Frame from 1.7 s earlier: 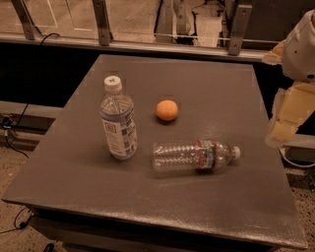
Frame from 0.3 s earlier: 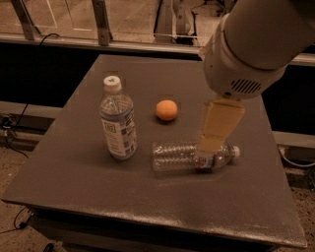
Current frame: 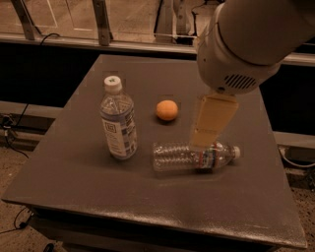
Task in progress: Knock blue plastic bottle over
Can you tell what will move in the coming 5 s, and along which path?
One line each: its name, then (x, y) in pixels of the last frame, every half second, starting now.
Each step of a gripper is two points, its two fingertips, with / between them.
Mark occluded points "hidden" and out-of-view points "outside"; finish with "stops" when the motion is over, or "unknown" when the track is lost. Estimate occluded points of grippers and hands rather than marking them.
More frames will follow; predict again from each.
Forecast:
robot gripper: (198, 149)/(194, 43) (187, 131)/(183, 37) (155, 114)/(155, 32) (123, 115)/(132, 43) (110, 115)/(122, 46) (110, 122)/(122, 51) (117, 144)/(127, 69) (122, 149)/(134, 77) (118, 149)/(129, 78) (109, 150)/(119, 81) (103, 147)/(112, 85)

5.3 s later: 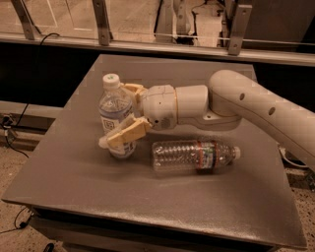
blue-labeled plastic bottle: (117, 120) (114, 117) (117, 113) (118, 91) (115, 65) (132, 63) (150, 60) (156, 59) (177, 58) (197, 60) (208, 62)
robot gripper: (100, 144)/(109, 89) (96, 133)/(104, 95) (98, 122)/(105, 97) (97, 102)/(105, 77) (94, 77)/(102, 53) (111, 72)/(120, 49) (129, 67)/(138, 46) (135, 66)/(144, 45) (159, 64)/(167, 46) (181, 65)/(187, 48) (192, 68)/(197, 52)

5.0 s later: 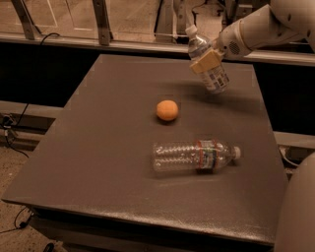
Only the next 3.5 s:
blue-labeled plastic bottle: (208, 62) (217, 72) (224, 83) (227, 96) (224, 108) (226, 113) (227, 112) (229, 111)
clear ribbed bottle with red-edged label: (194, 156) (194, 156) (194, 156) (194, 156) (194, 156) (193, 158) (191, 163) (190, 160)
robot gripper: (192, 68)/(197, 52) (199, 78)/(204, 61) (204, 91)/(208, 72) (205, 104)/(209, 84) (203, 117)/(207, 96) (204, 130)/(209, 100) (203, 146)/(211, 94) (209, 141)/(217, 88)

